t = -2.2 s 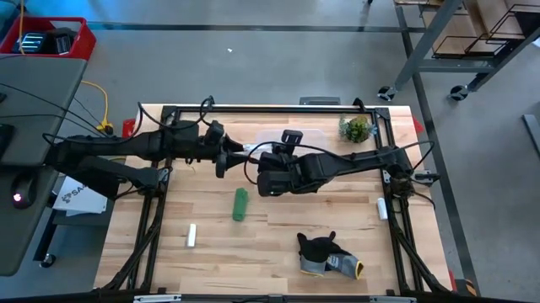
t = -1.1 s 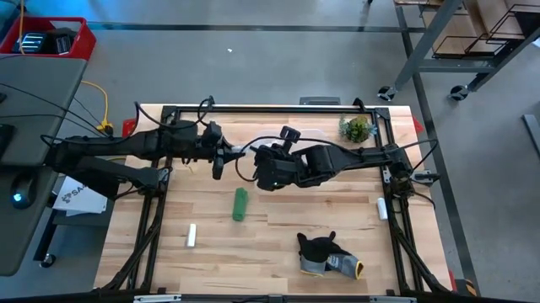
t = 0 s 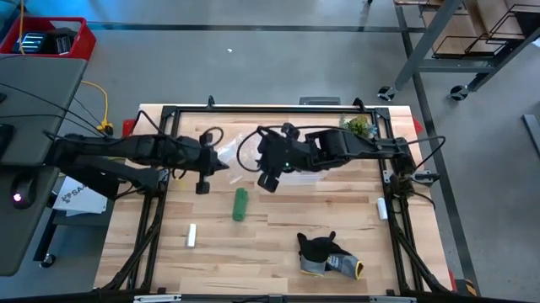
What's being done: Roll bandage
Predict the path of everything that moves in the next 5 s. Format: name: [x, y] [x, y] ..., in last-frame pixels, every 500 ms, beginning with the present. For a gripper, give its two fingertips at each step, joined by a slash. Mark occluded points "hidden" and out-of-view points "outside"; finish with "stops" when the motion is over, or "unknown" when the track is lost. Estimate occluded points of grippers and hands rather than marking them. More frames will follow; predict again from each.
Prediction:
clear plastic bag: [237, 157] [239, 175] [234, 183] [233, 187] [233, 181] [234, 176] stops
robot's left gripper: [228, 168]/[228, 168] [224, 180]/[224, 180] [226, 173]/[226, 173] [225, 167]/[225, 167] [230, 165]/[230, 165] [233, 160]/[233, 160] [235, 160]/[235, 160] [235, 160]/[235, 160] [218, 159]/[220, 166] [229, 177]/[231, 185] [230, 168]/[234, 172]
robot's right gripper: [257, 161]/[261, 151] [256, 162]/[259, 154] [254, 180]/[256, 174] [248, 197]/[250, 189] [233, 190]/[237, 182] [240, 193]/[243, 185] [240, 195]/[244, 187] [243, 191]/[244, 190] [248, 189]/[248, 189] [246, 174]/[246, 174] [244, 175]/[244, 175]

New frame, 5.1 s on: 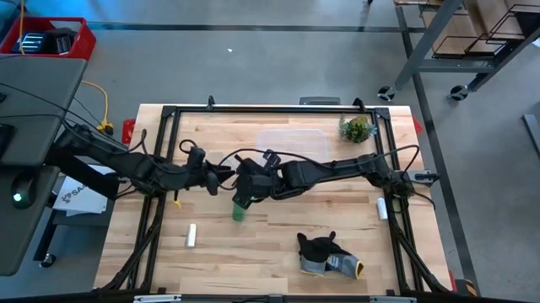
clear plastic bag: [231, 174] [229, 171] [229, 171] [230, 171] [235, 175] [238, 180] [240, 181] [235, 183] [232, 179] [230, 177] [229, 185]
clear plastic container: [292, 155] [292, 155] [292, 155] [292, 155] [292, 155] [292, 155] [292, 155] [293, 154] [297, 152] [299, 153] [320, 155]
robot's left gripper: [231, 169]/[235, 172] [233, 167]/[238, 170] [234, 165]/[238, 167] [234, 164]/[237, 165] [238, 174]/[238, 174] [234, 176]/[234, 176] [223, 175]/[223, 175] stops
robot's right gripper: [244, 174]/[244, 174] [243, 172]/[243, 172] [243, 173]/[243, 173] [243, 172]/[243, 172] [241, 182]/[241, 182] [239, 188]/[244, 178] [257, 208]/[268, 201] [248, 187]/[258, 187] [248, 178]/[249, 178] [243, 181]/[243, 181] [237, 188]/[237, 188]

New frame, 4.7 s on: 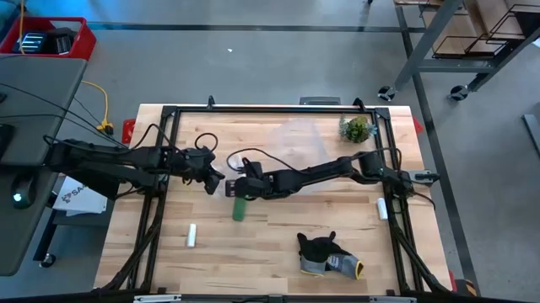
clear plastic bag: [229, 176] [232, 191] [237, 199] [236, 199] [236, 199] [236, 197] [233, 188] [225, 177] [218, 166] [220, 163] [217, 161]
clear plastic container: [300, 154] [323, 155] stops
robot's left gripper: [224, 177]/[224, 177] [222, 179]/[223, 179] [231, 184]/[233, 188] [243, 171]/[248, 175] [244, 176]/[249, 180] [241, 182]/[244, 185] [243, 162]/[243, 162] [225, 164]/[225, 164] [229, 173]/[229, 173] stops
robot's right gripper: [237, 184]/[237, 184] [236, 199]/[236, 199] [262, 230]/[262, 230] [263, 242]/[263, 242] [264, 247]/[264, 247] [264, 245]/[264, 245] [261, 224]/[261, 224] [242, 191]/[242, 191] [241, 181]/[241, 181] [241, 180]/[241, 180] [241, 173]/[241, 172]

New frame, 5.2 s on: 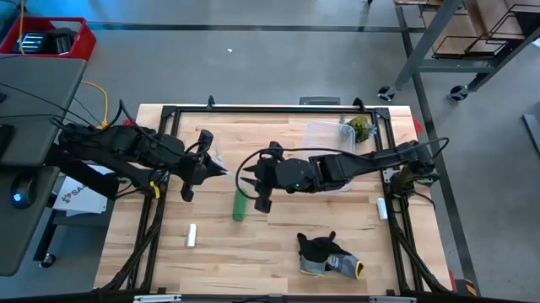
clear plastic bag: [216, 160] [216, 158] [216, 157] [217, 158] [217, 159] [216, 162] [216, 165] [217, 166] [224, 169] [228, 182] [232, 191]
robot's left gripper: [227, 172]/[227, 172] [227, 171]/[227, 171] [228, 169]/[228, 169] [228, 169]/[228, 169] [228, 169]/[228, 169] [234, 174]/[234, 174] [226, 168]/[226, 168] [226, 167]/[226, 167] [228, 167]/[228, 167] [226, 168]/[226, 168] [233, 182]/[233, 182]
robot's right gripper: [241, 177]/[243, 170] [241, 176]/[244, 163] [239, 177]/[242, 164] [240, 175]/[243, 162] [240, 173]/[243, 160] [240, 172]/[243, 159] [246, 184]/[249, 171] [243, 182]/[246, 172] [241, 175]/[241, 175] [233, 181]/[233, 181] [244, 183]/[244, 183]

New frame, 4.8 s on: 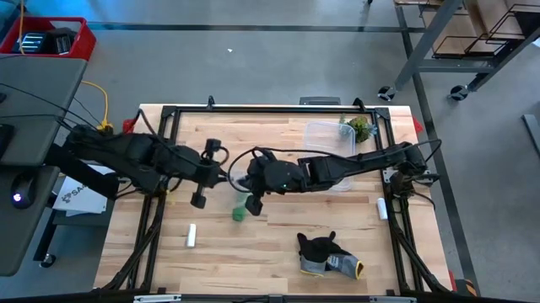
clear plastic bag: [229, 192] [235, 189] [237, 191] [236, 193] [231, 193] [230, 198] [229, 202] [225, 206] [223, 208] [227, 209] [230, 207]
robot's left gripper: [233, 179]/[233, 179] [236, 190]/[236, 190] [235, 188]/[235, 188] [231, 186]/[231, 186] [229, 180]/[229, 180] [223, 181]/[223, 181] [220, 185]/[220, 185] [210, 208]/[210, 208] [216, 209]/[216, 209] [222, 205]/[222, 205] [226, 198]/[226, 198]
robot's right gripper: [236, 181]/[236, 181] [237, 179]/[237, 179] [238, 183]/[238, 183] [246, 184]/[249, 170] [246, 180]/[249, 166] [238, 178]/[239, 165] [242, 190]/[241, 177] [239, 208]/[239, 198] [235, 205]/[235, 195] [236, 208]/[235, 199] [240, 209]/[239, 199]

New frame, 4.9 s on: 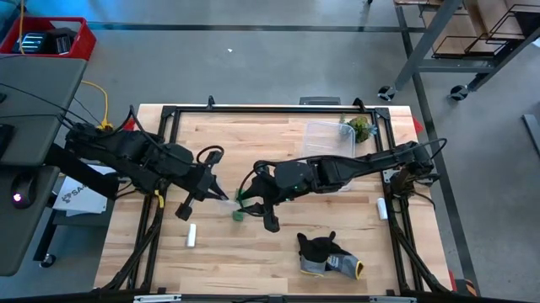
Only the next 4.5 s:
clear plastic bag: [229, 207] [230, 205] [229, 204] [228, 205] [220, 207] [214, 220] [215, 223] [219, 223] [221, 225] [219, 232]
robot's left gripper: [227, 199]/[227, 199] [225, 198]/[225, 198] [227, 195]/[227, 195] [226, 196]/[226, 196] [216, 195]/[216, 195] [211, 207]/[211, 207] [208, 217]/[208, 217] [217, 208]/[217, 208] [212, 239]/[212, 239] [206, 260]/[206, 260]
robot's right gripper: [238, 210]/[237, 200] [239, 204]/[238, 194] [239, 204]/[238, 195] [238, 203]/[238, 194] [253, 208]/[253, 199] [239, 214]/[242, 207] [229, 213]/[232, 208] [249, 183]/[253, 177] [249, 217]/[251, 210] [238, 245]/[239, 237]

